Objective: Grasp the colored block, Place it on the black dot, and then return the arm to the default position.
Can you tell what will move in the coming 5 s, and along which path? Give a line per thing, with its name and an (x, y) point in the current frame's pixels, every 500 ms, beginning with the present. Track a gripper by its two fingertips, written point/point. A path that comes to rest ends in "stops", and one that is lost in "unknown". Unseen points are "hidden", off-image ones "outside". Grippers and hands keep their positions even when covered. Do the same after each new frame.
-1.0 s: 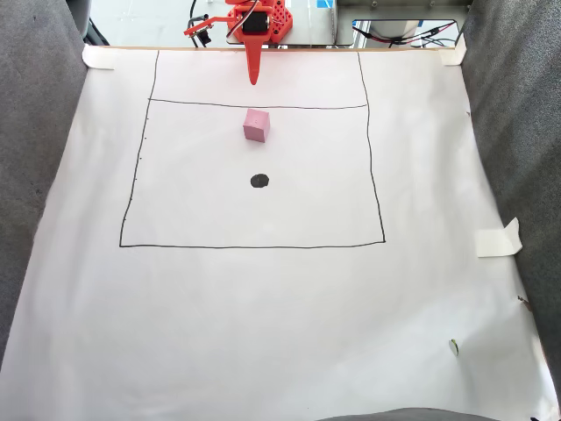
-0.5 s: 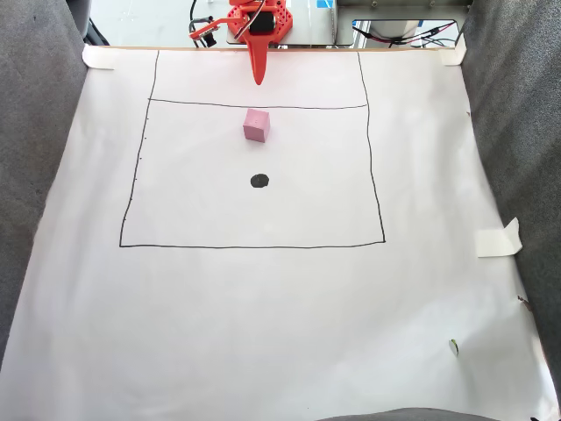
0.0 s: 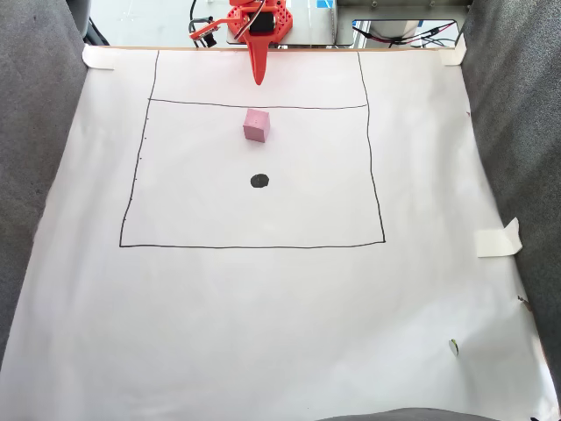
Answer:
gripper: (259, 89)/(259, 89) (255, 77)/(255, 77) (256, 105)/(255, 106) (257, 100)/(257, 100) (253, 101)/(253, 101) (254, 103)/(243, 125) (255, 97)/(243, 126) (256, 101)/(246, 131) (256, 105)/(248, 129) (256, 109)/(252, 121) (255, 106)/(253, 114)

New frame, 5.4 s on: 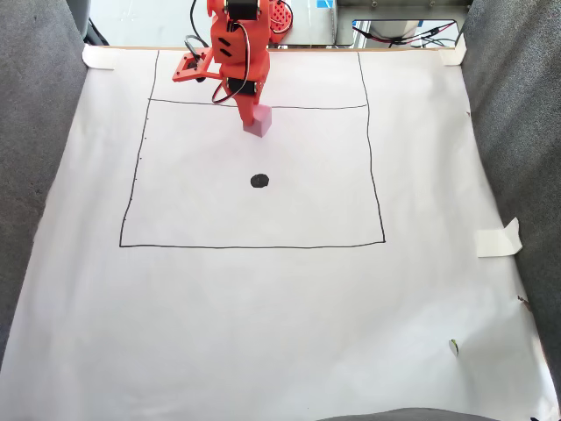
pink cube block: (258, 120) (258, 141) (259, 162) (259, 166) (256, 170) stops
gripper: (254, 112)/(250, 120) (246, 141)/(241, 148) (255, 154)/(251, 161) (256, 157)/(251, 165) (254, 160)/(249, 168) (252, 165)/(248, 173) (253, 166)/(249, 174) (255, 163)/(244, 183) (257, 134)/(244, 154) (255, 77)/(253, 78) (256, 69)/(256, 69)

